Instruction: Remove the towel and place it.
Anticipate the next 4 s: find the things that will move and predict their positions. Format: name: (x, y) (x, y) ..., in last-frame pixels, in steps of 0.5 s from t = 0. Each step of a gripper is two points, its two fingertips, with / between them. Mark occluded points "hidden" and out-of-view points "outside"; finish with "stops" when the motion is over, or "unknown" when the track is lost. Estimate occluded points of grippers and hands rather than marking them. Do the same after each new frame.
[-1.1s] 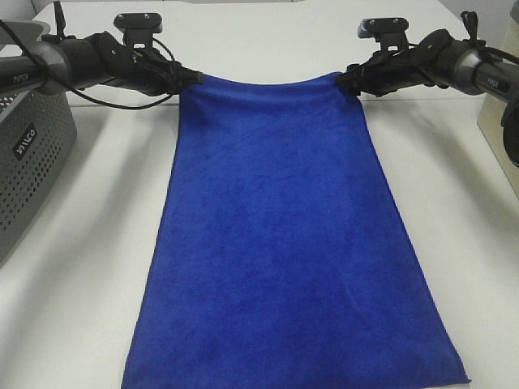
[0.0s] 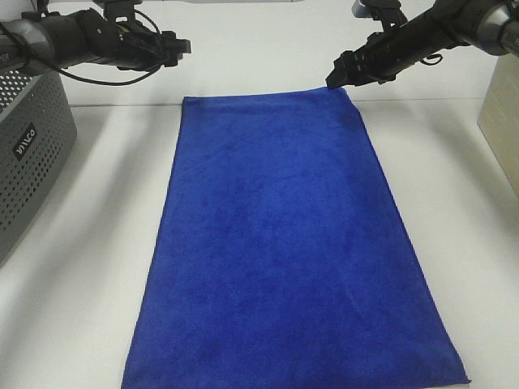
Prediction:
left gripper: (190, 45)/(185, 50) (184, 29)/(177, 43) (118, 21)/(75, 21) outside outside outside outside outside outside
right gripper: (327, 84)/(335, 87) (339, 78)/(367, 76) outside outside outside outside outside outside outside

